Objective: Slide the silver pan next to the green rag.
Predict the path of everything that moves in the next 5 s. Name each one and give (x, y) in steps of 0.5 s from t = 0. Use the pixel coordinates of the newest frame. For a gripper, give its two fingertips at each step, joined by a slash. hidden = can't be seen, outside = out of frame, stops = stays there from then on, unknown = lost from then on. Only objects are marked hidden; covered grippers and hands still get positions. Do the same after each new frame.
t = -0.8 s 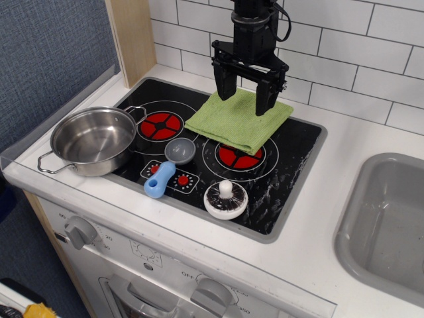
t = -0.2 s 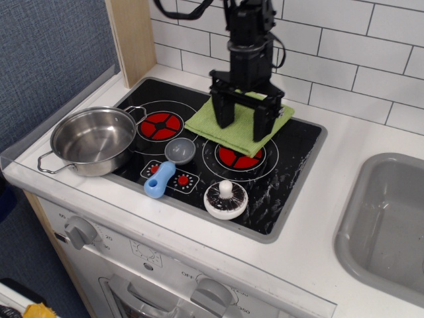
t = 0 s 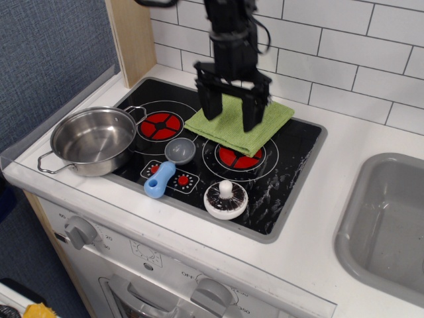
silver pan: (93, 141) (93, 141) (93, 141) (93, 141) (96, 131) (108, 113) (140, 86) (151, 90) (158, 94) stops
black robot gripper: (211, 119)/(249, 131) (138, 120)/(172, 139) (111, 136)/(143, 157) (111, 153)/(135, 169) (118, 147)/(132, 156) (133, 126)/(141, 131) (168, 96)/(176, 100) (180, 103)/(189, 106) (180, 107)/(199, 114) (172, 104)/(206, 115) (172, 101)/(210, 113)

